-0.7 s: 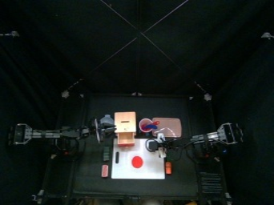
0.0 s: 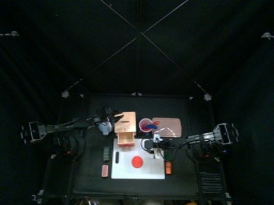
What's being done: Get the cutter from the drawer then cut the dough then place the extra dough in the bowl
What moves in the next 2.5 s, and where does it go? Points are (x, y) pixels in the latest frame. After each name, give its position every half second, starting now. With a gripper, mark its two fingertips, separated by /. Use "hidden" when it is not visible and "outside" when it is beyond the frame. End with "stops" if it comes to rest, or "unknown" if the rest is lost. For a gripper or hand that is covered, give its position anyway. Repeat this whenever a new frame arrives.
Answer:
wooden drawer with red front: (126, 139) (126, 139) (125, 139) (125, 136) (125, 130) (125, 130)
right gripper: (155, 149)/(154, 146) (144, 153)/(143, 150) (136, 152)/(135, 150) (130, 148)/(130, 145) (130, 142)/(130, 140) (131, 142)/(131, 139)

